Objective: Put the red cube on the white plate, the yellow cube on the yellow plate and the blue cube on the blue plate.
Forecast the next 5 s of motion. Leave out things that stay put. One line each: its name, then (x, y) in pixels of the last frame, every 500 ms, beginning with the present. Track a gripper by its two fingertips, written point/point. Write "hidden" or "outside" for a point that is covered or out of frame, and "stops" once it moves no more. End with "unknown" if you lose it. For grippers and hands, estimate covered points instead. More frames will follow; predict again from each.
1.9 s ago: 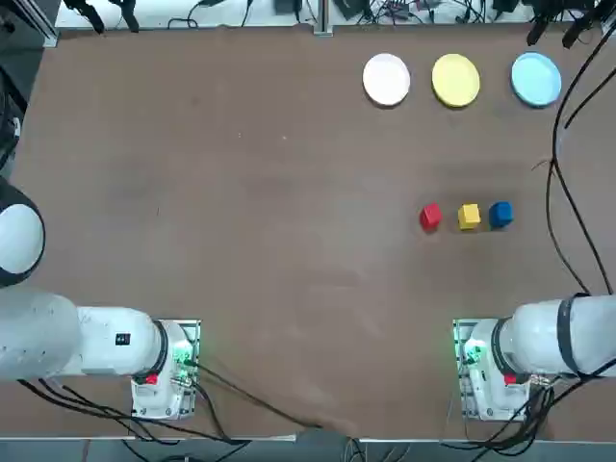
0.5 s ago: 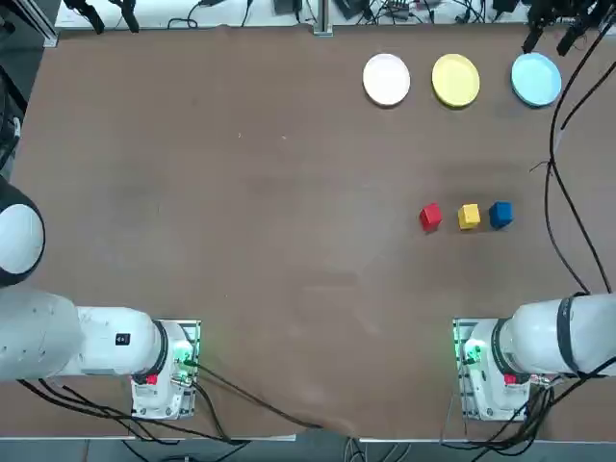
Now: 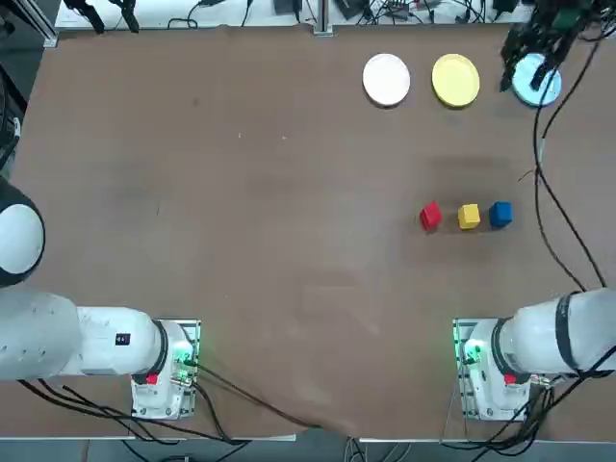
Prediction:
red cube: (430, 216) (430, 216) (430, 216) (430, 216) (430, 216) (430, 216) (430, 216) (430, 204) (429, 160) (419, 116) (399, 86)
right gripper: (503, 90)/(534, 89) (453, 144)/(479, 141) (440, 174)/(465, 170) (427, 204)/(450, 199) (423, 212)/(447, 206) (420, 219)/(443, 214) (420, 226)/(441, 221) (419, 213)/(440, 208) (418, 170)/(440, 165) (407, 125)/(430, 120) (389, 94)/(409, 90)

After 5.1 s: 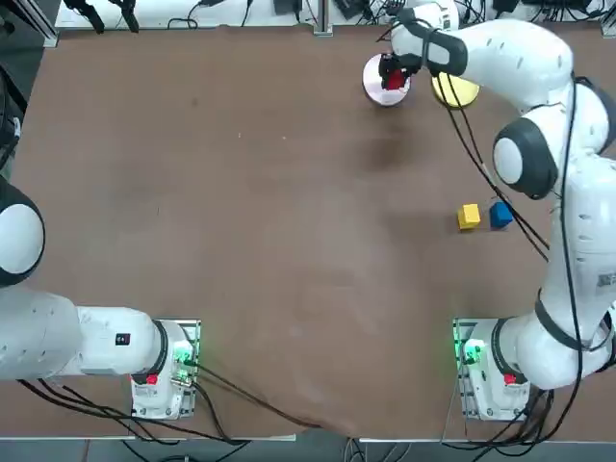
right gripper: (384, 87)/(404, 83) (382, 77)/(402, 74) (381, 83)/(400, 79) (379, 80)/(402, 77) (392, 64)/(417, 63) (419, 36)/(445, 36) (470, 21)/(501, 22) (486, 15)/(519, 15) (497, 14)/(530, 16) (494, 40)/(526, 43) (482, 89)/(512, 92)

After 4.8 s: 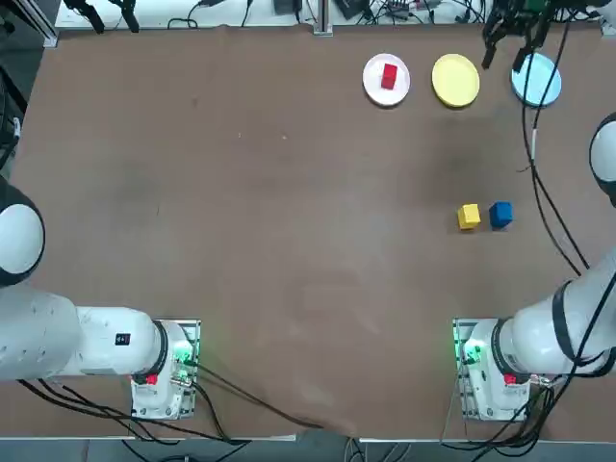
yellow cube: (469, 217) (469, 217) (469, 217) (469, 217) (469, 217) (469, 217) (470, 217) (471, 209) (475, 194) (485, 128) (485, 91)
right gripper: (485, 67)/(516, 70) (478, 111)/(508, 114) (470, 151)/(498, 153) (462, 187)/(488, 186) (458, 208)/(483, 206) (459, 213)/(483, 212) (459, 218)/(483, 218) (460, 213)/(484, 212) (463, 199)/(487, 195) (473, 133)/(498, 128) (473, 95)/(497, 91)

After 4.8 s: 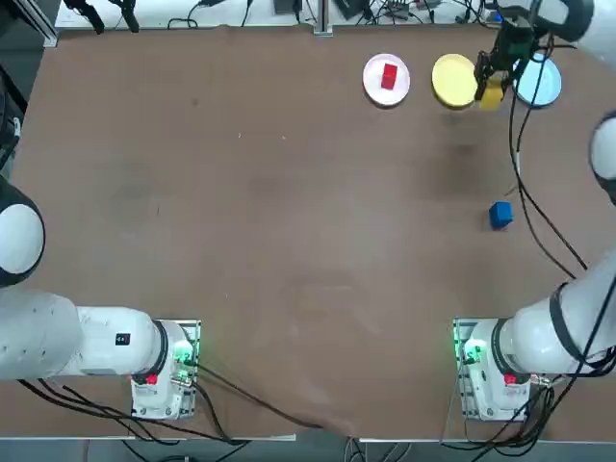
yellow cube: (491, 95) (480, 87) (469, 78) (460, 79) stops
right gripper: (478, 99)/(503, 94) (467, 91)/(491, 87) (456, 83)/(478, 80) (449, 82)/(471, 80) (447, 83)/(471, 82) (449, 70)/(472, 70) (474, 43)/(500, 43) (500, 30)/(531, 30) (527, 29)/(563, 30) (523, 105)/(556, 108) (517, 154)/(547, 158)

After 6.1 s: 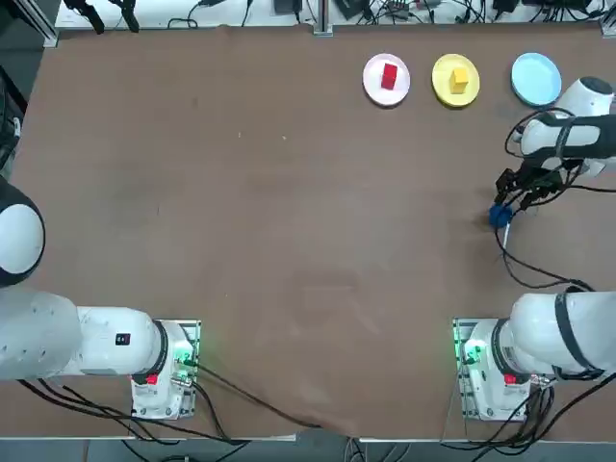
blue cube: (500, 215) (500, 215) (500, 215) (501, 215) (507, 208) (519, 184) (543, 119) (549, 81) (545, 68) (541, 74) (539, 79)
right gripper: (498, 203)/(523, 208) (493, 209)/(519, 214) (492, 212)/(517, 216) (491, 216)/(515, 218) (495, 212)/(518, 213) (509, 187)/(531, 188) (532, 122)/(556, 123) (539, 84)/(562, 86) (535, 72)/(556, 74) (530, 77)/(552, 79) (528, 82)/(549, 84)

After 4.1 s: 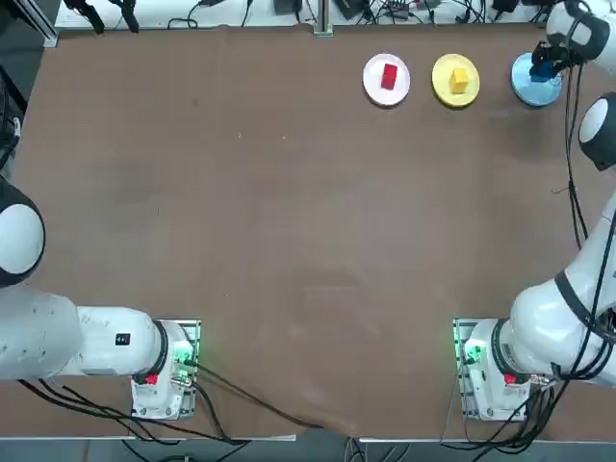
blue cube: (543, 69) (540, 75) (538, 79) stops
right gripper: (532, 73)/(553, 75) (530, 79)/(551, 81) (528, 83)/(549, 85) (528, 82)/(550, 85) (536, 68)/(561, 71) (552, 43)/(581, 44) (537, 33)/(569, 34) (528, 27)/(564, 29) (521, 40)/(558, 41) (514, 54)/(551, 54) (506, 49)/(541, 48)

